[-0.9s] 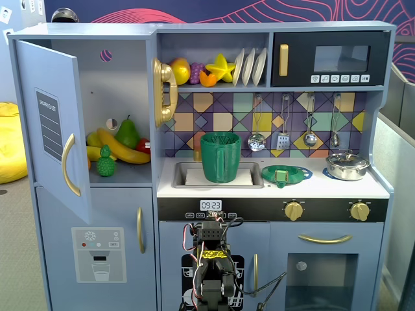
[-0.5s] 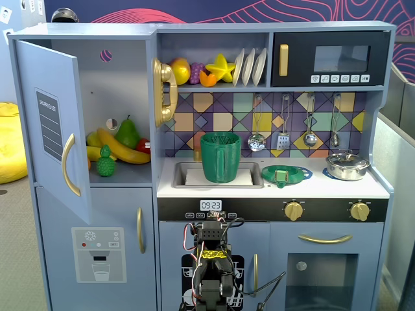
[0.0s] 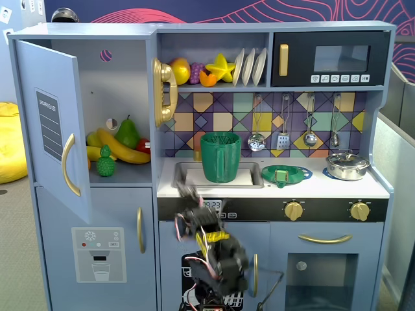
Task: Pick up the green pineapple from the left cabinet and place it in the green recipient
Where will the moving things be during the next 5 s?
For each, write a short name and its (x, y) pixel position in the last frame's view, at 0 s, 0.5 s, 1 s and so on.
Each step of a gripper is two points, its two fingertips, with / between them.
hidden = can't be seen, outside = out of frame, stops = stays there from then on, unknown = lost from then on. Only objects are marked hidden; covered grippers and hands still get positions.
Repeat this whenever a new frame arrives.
green toy pineapple: (106, 163) (106, 163) (106, 163) (106, 163) (105, 163) (105, 163) (111, 155) (130, 143) (193, 128) (222, 126) hidden
gripper: (179, 225)/(179, 225) (137, 165)/(152, 159) (126, 161)/(142, 155) (119, 151)/(135, 146) (115, 152)/(131, 148) (107, 152)/(122, 148) (105, 150)/(110, 147) (122, 128)/(128, 124) (203, 111)/(210, 110) (226, 112)/(232, 112) (228, 115)/(241, 115)

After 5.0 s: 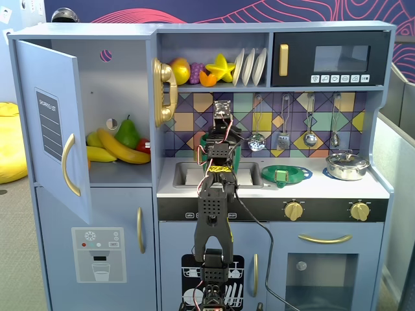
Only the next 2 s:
gripper: (228, 115)/(241, 115) (220, 116)/(235, 114) (221, 188)/(228, 187) (217, 262)/(217, 262) unknown

